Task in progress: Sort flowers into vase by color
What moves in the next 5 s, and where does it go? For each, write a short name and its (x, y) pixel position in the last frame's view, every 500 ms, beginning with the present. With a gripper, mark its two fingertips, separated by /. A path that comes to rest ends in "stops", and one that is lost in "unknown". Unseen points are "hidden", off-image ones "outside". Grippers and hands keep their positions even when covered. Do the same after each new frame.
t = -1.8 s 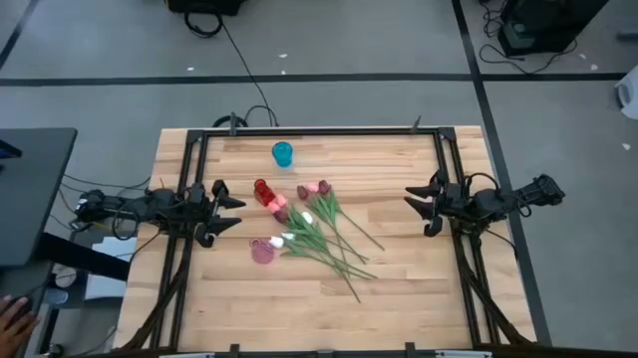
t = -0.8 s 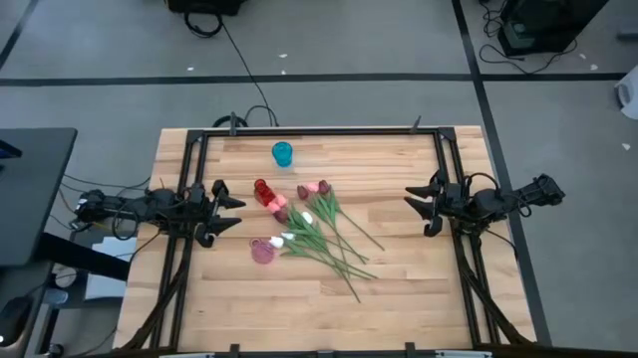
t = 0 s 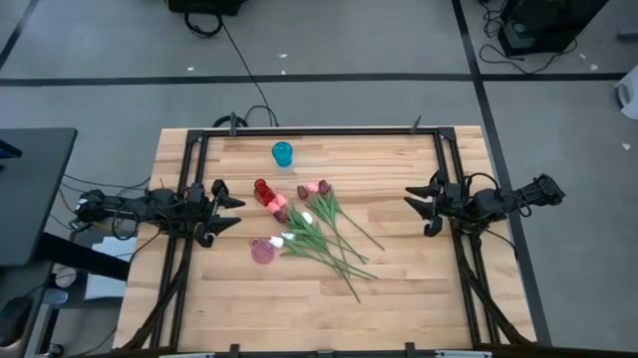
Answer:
robot's left gripper: (245, 205)/(240, 220) (241, 202)/(235, 216) (242, 202)/(236, 216) (254, 203)/(252, 216) (260, 195)/(262, 207) (258, 197)/(261, 207) (257, 195)/(261, 206) (257, 195)/(261, 205) (260, 200)/(262, 211) stops
robot's right gripper: (404, 198)/(405, 189) (411, 194)/(411, 186) (419, 190)/(418, 181) (392, 195)/(394, 187) (365, 204)/(367, 196) (348, 208)/(350, 200) (344, 216)/(346, 208) (343, 217)/(344, 214) (347, 210)/(348, 210) stops

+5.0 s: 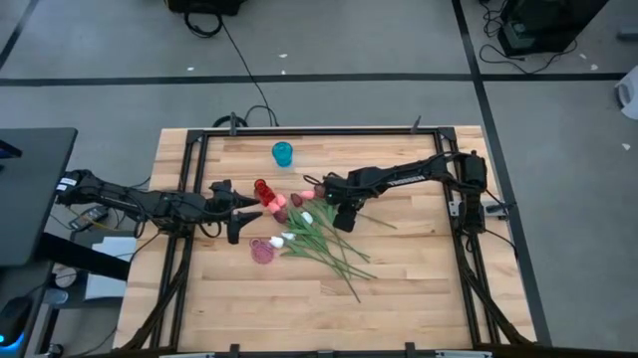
pink tulip: (333, 206) (327, 196) (321, 187) (308, 175) (290, 162) (269, 155) (259, 154) (253, 154) (250, 156) (262, 175) (266, 172)
dark purple tulip: (331, 216) (330, 200) (329, 185) (318, 193) (299, 216) stops
robot's left gripper: (259, 202)/(262, 213) (259, 202)/(262, 213) (259, 202)/(262, 213) (264, 198)/(266, 209) (274, 194)/(278, 205) (253, 189)/(257, 200) (245, 189)/(249, 201) stops
robot's right gripper: (344, 213)/(347, 207) (349, 212)/(349, 211) (352, 180)/(352, 180) (330, 159)/(330, 159) (312, 162)/(312, 162) (276, 168)/(276, 168) (261, 167)/(261, 167) (251, 162)/(251, 162) (252, 165)/(252, 164) (270, 183)/(270, 172) (303, 216)/(301, 205)

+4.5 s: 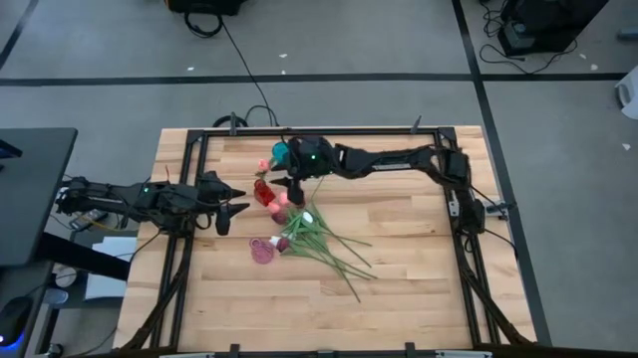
pink tulip: (262, 175) (266, 172) (270, 170) stops
dark purple tulip: (298, 221) (298, 220) (298, 220) (298, 220) (303, 207) (307, 194) (313, 160) (287, 200) (265, 224) stops
robot's right gripper: (270, 183)/(270, 172) (303, 216)/(301, 205) (308, 213)/(305, 205) (309, 207)/(306, 200) (311, 198)/(311, 197) (316, 187)/(316, 187) (313, 171)/(313, 171) (274, 229)/(273, 229) (251, 235)/(251, 234) (258, 242)/(256, 235) (301, 240)/(299, 228)

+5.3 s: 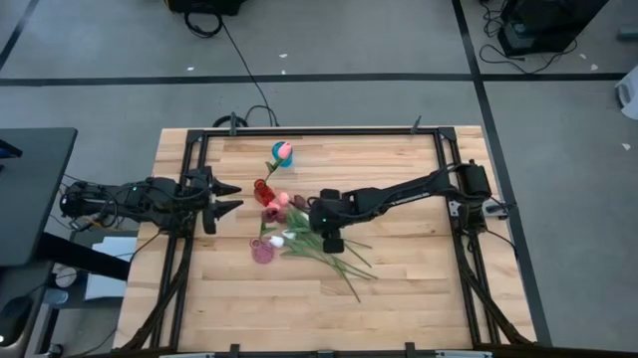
dark purple tulip: (265, 228) (265, 228) (265, 228) (265, 228) (265, 228) (265, 228) (260, 234) (252, 245) (253, 246) (251, 251) (251, 252)
dark purple tulip: (309, 229) (309, 228) (308, 226) (310, 214) (312, 180) (314, 175) (315, 221) (304, 238) (296, 219) (263, 200) (247, 206)
robot's right gripper: (319, 231)/(319, 222) (320, 237)/(321, 228) (325, 233)/(325, 231) (325, 219)/(325, 218) (337, 188)/(338, 187) (325, 182)/(325, 181) (329, 225)/(329, 224) (317, 248)/(316, 247) (292, 223)/(291, 222) (259, 215)/(258, 214) (247, 223)/(246, 222)

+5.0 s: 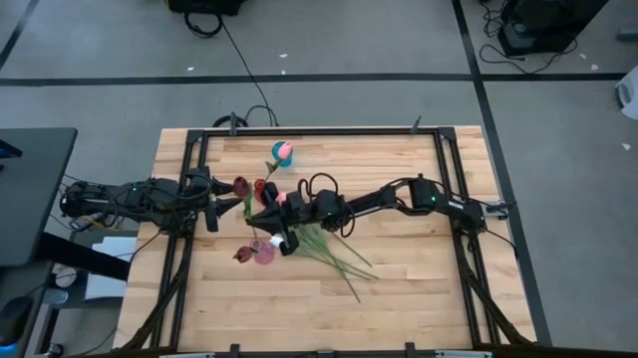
dark purple tulip: (247, 206) (244, 212) (253, 218) (257, 219) stops
dark purple tulip: (323, 225) (323, 225) (323, 225) (323, 225) (323, 225) (323, 225) (323, 225) (326, 211) (323, 207) (310, 222) (296, 237)
robot's right gripper: (247, 223)/(246, 222) (245, 222)/(245, 221) (248, 233)/(246, 231) (258, 237)/(253, 228) (288, 238)/(284, 228) (327, 224)/(328, 214) (329, 234)/(331, 224) (337, 228)/(337, 227) (317, 210)/(317, 210) (309, 215)/(309, 215) (291, 242)/(291, 242)

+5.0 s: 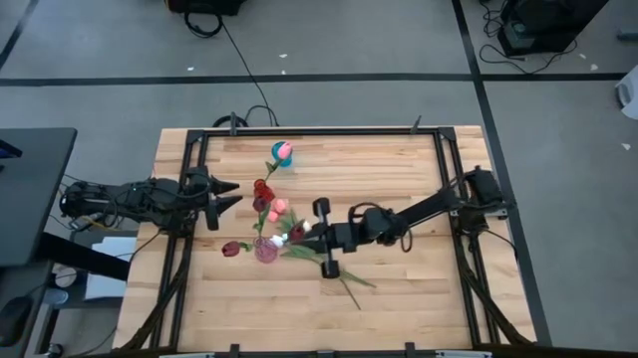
dark purple tulip: (296, 237) (282, 239) (274, 238) (270, 236) (255, 239) (245, 238) (254, 231) (251, 240) (258, 243) (264, 246) (264, 246)
robot's right gripper: (291, 242)/(291, 242) (266, 250)/(265, 250) (264, 241)/(263, 240) (264, 238)/(264, 237) (240, 242)/(240, 241) (247, 238)/(247, 237) (251, 234)/(251, 234) (251, 244)/(251, 239) (270, 245)/(269, 234) (307, 242)/(309, 234) (313, 255)/(314, 248)

